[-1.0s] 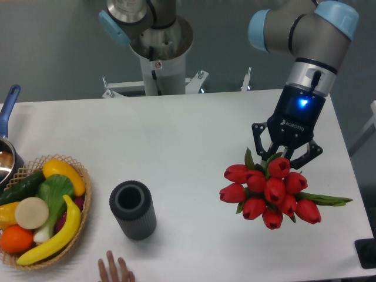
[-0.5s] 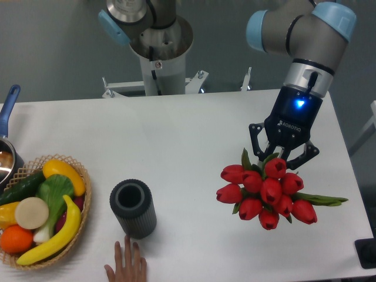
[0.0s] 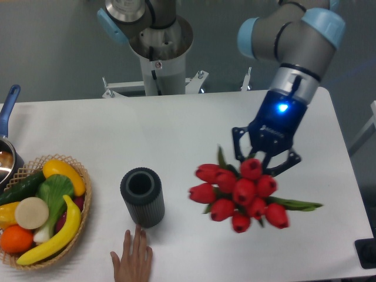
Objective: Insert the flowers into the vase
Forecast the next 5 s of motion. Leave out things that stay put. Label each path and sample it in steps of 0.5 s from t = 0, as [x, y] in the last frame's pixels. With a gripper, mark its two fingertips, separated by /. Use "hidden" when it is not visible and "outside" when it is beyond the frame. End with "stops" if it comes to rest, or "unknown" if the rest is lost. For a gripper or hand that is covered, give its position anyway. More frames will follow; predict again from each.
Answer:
red tulip bouquet: [243, 192] [172, 176] [115, 149] [95, 143] [105, 156] [117, 169] [126, 173] [130, 175] [143, 176] [153, 187] [154, 159]
dark gray ribbed vase: [143, 198] [143, 198] [143, 198] [143, 198] [143, 198] [143, 198] [143, 198] [143, 198] [143, 197] [160, 199] [171, 190]
gripper: [249, 192]/[238, 186] [186, 189]/[176, 181] [121, 170]/[115, 160] [106, 167]/[100, 157] [117, 176]/[112, 166] [125, 187]/[119, 177] [135, 190]/[129, 181] [139, 192]/[130, 178] [155, 194]/[133, 163] [179, 184]/[154, 158] [186, 181]/[159, 157]

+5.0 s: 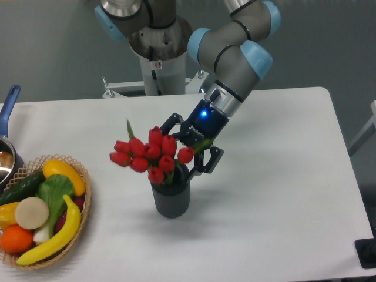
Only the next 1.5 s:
gripper: [186, 181]/[159, 157] [184, 180]/[158, 156] [204, 160]/[177, 142] [289, 115]/[253, 110]

